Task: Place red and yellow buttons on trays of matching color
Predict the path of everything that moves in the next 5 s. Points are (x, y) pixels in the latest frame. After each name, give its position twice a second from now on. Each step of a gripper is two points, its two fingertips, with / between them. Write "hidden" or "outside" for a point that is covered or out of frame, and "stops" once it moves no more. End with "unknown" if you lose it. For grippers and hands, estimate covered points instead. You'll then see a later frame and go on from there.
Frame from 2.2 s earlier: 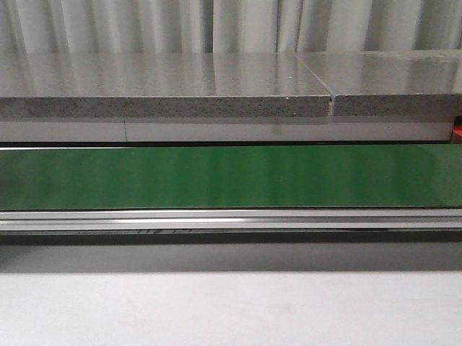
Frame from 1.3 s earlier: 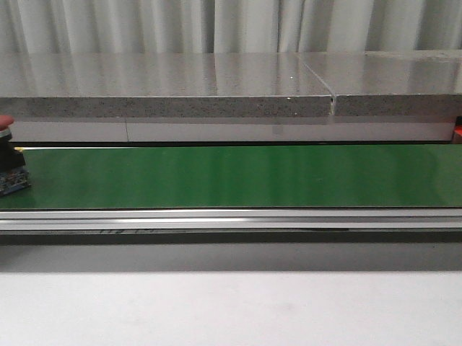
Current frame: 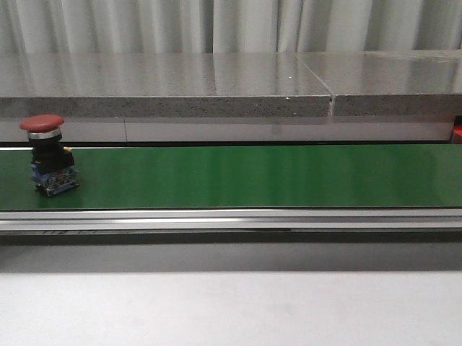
red mushroom push button: (50, 155) (74, 155) (94, 155) (115, 154) (136, 154) (155, 154) (175, 154) (197, 154) (221, 126) hidden hidden
yellow mushroom push button: hidden hidden hidden hidden hidden (0, 166) (2, 154) (14, 147) (31, 147) (50, 147) (70, 147)
robot's right gripper: outside outside outside outside outside outside (222, 70)/(270, 69) (188, 126)/(228, 120) (191, 124)/(217, 120) (320, 61)/(347, 64) outside

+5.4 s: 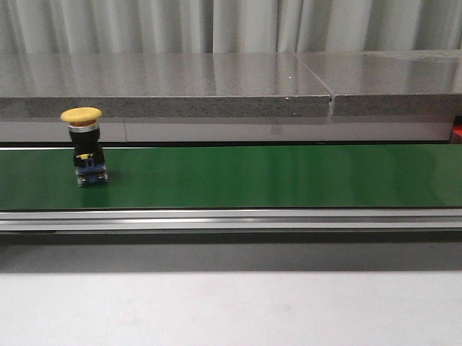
yellow mushroom push button: (86, 147) (105, 147) (125, 146) (147, 146) (167, 146) (189, 146) (212, 146) (228, 146) (245, 145) (258, 139) (336, 122)
robot's right gripper: outside outside outside outside outside outside (392, 10)/(443, 18) (297, 76)/(340, 78) (241, 120)/(280, 122) (239, 127)/(262, 127) (277, 95)/(304, 97)

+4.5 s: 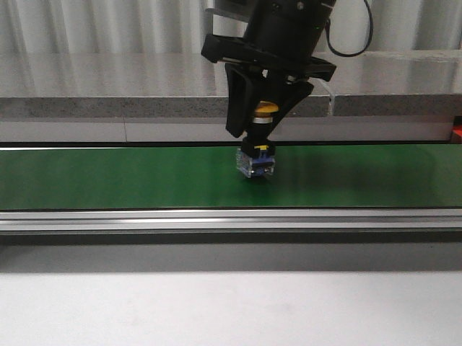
yellow mushroom push button: (258, 139) (336, 122) (383, 111) hidden hidden hidden hidden hidden hidden hidden hidden
robot's right gripper: (239, 127)/(262, 127) (277, 95)/(304, 97) (454, 76)/outside outside outside outside outside outside outside outside outside

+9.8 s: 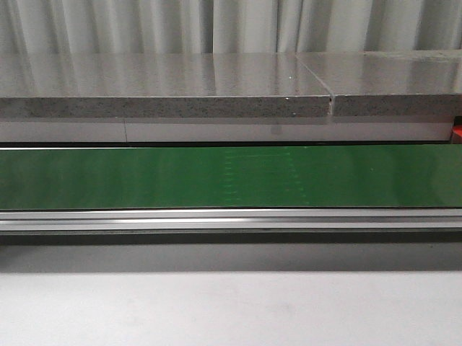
yellow mushroom push button: hidden hidden hidden hidden hidden (0, 157) (13, 156) (29, 155) (48, 154) (70, 154) (92, 154)

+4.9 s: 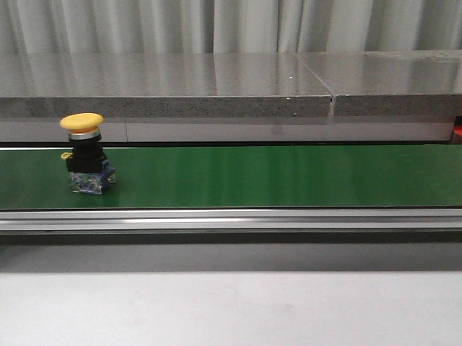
yellow mushroom push button: (87, 154) (110, 154) (134, 153) (156, 153) (178, 153) (201, 153) (222, 152) (243, 152) (266, 120) (354, 64) (445, 53)
red mushroom push button: hidden hidden hidden hidden hidden (16, 153) (36, 152) (55, 152) (75, 152) (97, 152) (112, 151)
robot's right gripper: outside outside outside outside (428, 1)/(454, 2) (292, 39)/(339, 42) (232, 91)/(270, 94) (220, 130)/(259, 129) (229, 110)/(255, 111) (326, 29)/(354, 35) outside

